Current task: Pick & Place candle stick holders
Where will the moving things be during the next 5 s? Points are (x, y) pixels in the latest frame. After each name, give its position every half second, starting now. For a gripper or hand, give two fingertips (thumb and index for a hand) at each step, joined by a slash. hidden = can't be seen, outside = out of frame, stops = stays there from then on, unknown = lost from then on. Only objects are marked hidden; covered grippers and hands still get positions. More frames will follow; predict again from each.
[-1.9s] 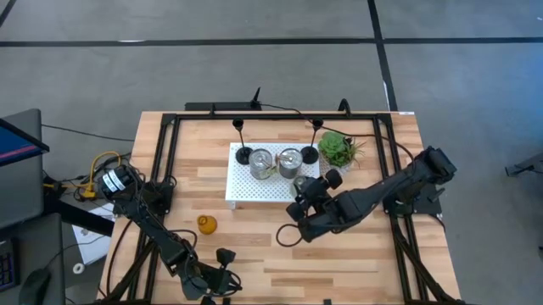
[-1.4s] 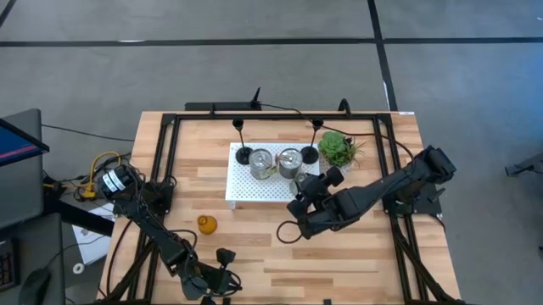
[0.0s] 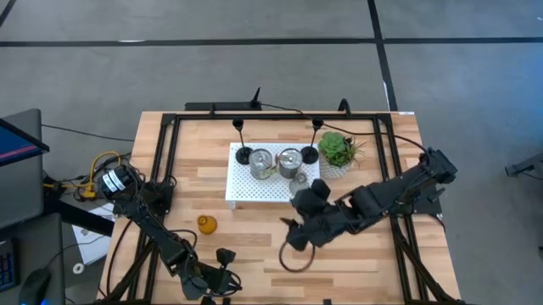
amber glass candle holder: (207, 225) (207, 225) (207, 225) (209, 224) (213, 223) (218, 222) (222, 220) (227, 219) (227, 219) (230, 218) (236, 223)
robot's left gripper: (242, 289)/(241, 289) (238, 291)/(238, 291) (201, 275)/(201, 275) (198, 270)/(198, 270) (200, 246)/(200, 246) (197, 219)/(197, 219) (208, 216)/(208, 216) (215, 202)/(215, 202) (217, 209)/(217, 209) (221, 208)/(221, 208) (226, 210)/(226, 210)
robot's right gripper: (281, 218)/(290, 201) (287, 247)/(293, 227) (282, 262)/(287, 244) (278, 257)/(284, 240) (277, 257)/(283, 239) (277, 257)/(283, 239) (277, 257)/(283, 240) (278, 261)/(284, 243) stops

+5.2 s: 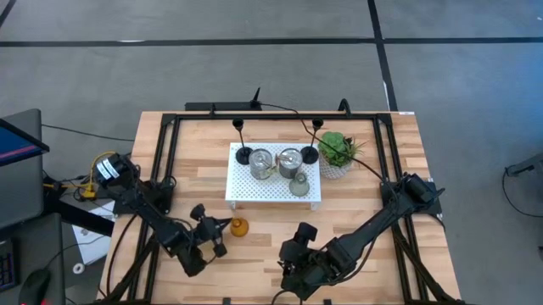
robot's left gripper: (231, 218)/(231, 218) (227, 242)/(227, 242) (226, 244)/(226, 244) (227, 244)/(227, 244) (227, 245)/(227, 245) (227, 246)/(227, 246) (227, 247)/(227, 247) (227, 247)/(227, 247) (231, 239)/(231, 240) (235, 226)/(237, 235) (235, 217)/(240, 232)
robot's right gripper: (279, 262)/(284, 244) (279, 261)/(283, 243) (278, 258)/(280, 239) (283, 257)/(284, 239) (287, 262)/(291, 241) (292, 249)/(294, 230) (296, 273)/(289, 253) (327, 252)/(318, 234) stops

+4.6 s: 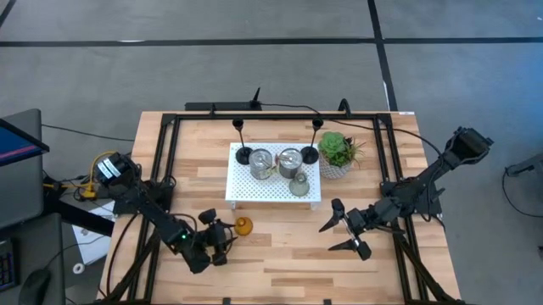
amber glass candle holder: (243, 225) (244, 224) (245, 222) (245, 222) (242, 231) (239, 240) (240, 246) (244, 226) (244, 198) (242, 191) (241, 187)
robot's left gripper: (235, 225)/(238, 236) (235, 214)/(241, 230) (242, 207)/(250, 221) (245, 208)/(252, 220) (247, 214)/(251, 222) (243, 228)/(246, 235) (241, 242)/(242, 251) (242, 212)/(244, 222) (241, 183)/(245, 191) (244, 177)/(248, 184) (240, 176)/(244, 182)

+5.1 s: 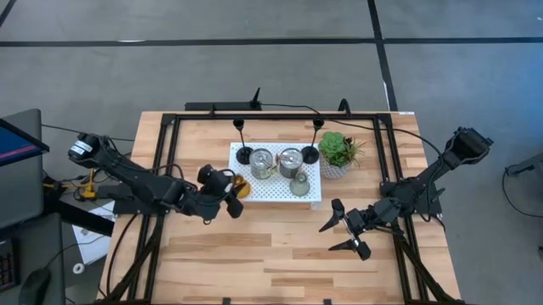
robot's left gripper: (239, 174)/(244, 180) (241, 174)/(246, 180) (243, 172)/(247, 178) (243, 172)/(248, 179) (243, 171)/(250, 179) (247, 166)/(256, 179) (250, 168)/(256, 182) (251, 202)/(252, 209) (252, 209)/(252, 209) (253, 193)/(253, 193) (255, 183)/(255, 184)

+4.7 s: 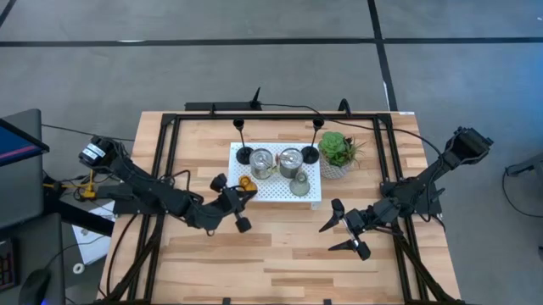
robot's left gripper: (254, 188)/(254, 188) (255, 183)/(255, 184) (255, 177)/(255, 177) (256, 200)/(256, 200) (237, 230)/(237, 231) (234, 236)/(234, 237) (235, 231)/(235, 231) (251, 195)/(251, 195) (232, 163)/(232, 164) (206, 165)/(206, 165) (203, 166)/(203, 167)
robot's right gripper: (328, 250)/(320, 233) (328, 250)/(320, 233) (328, 250)/(320, 233) (328, 250)/(320, 233) (332, 253)/(322, 236) (330, 246)/(320, 229) (336, 253)/(323, 238) (368, 249)/(350, 235) (391, 222)/(375, 206) (408, 225)/(390, 210) (411, 218)/(396, 201)

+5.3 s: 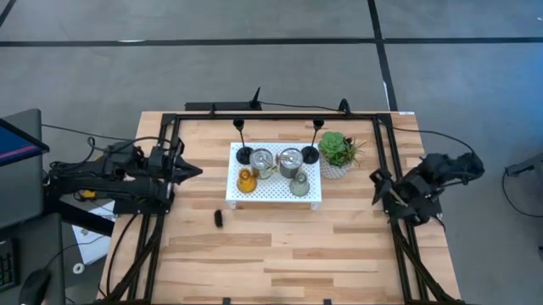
human hand: outside outside outside outside outside outside outside outside (14, 303)/(24, 287) (14, 299)/(31, 275) (15, 302)/(32, 281)
robot's left gripper: (203, 169)/(203, 170) (203, 170)/(203, 170) (209, 176)/(209, 176) (211, 177)/(211, 178) (217, 183)/(216, 184) (219, 191)/(219, 192) stops
robot's right gripper: (388, 223)/(374, 206) (381, 226)/(367, 209) (377, 228)/(363, 212) (370, 231)/(357, 216) stops

